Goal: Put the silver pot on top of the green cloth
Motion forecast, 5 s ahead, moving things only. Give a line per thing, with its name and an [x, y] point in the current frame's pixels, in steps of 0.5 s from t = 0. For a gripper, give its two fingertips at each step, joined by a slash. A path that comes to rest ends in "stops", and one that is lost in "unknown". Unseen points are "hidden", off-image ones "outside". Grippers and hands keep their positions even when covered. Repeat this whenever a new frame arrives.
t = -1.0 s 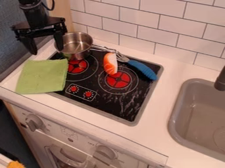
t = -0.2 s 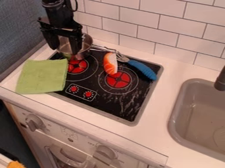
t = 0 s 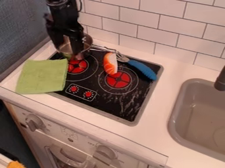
silver pot: [75, 46] [75, 46] [75, 46] [75, 46] [75, 46] [79, 44] [81, 35] [77, 29] [50, 34] [39, 55] [39, 60]
black robot gripper: [59, 47]/[77, 55] [70, 44]/[73, 58] [78, 43]/[76, 59] [80, 48]/[76, 63] [81, 54]/[78, 64] [80, 56]/[80, 60] [81, 47]/[81, 51] [77, 41]/[76, 46] [50, 51]/[49, 55] [41, 72]/[40, 76] [43, 75]/[43, 81]

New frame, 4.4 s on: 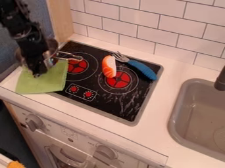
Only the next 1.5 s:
silver pot: [39, 54] [39, 59] [40, 64] [40, 66]
black robot gripper: [40, 71]/[39, 75] [43, 74]/[42, 80] [45, 78]/[45, 84] [48, 73]/[47, 88]

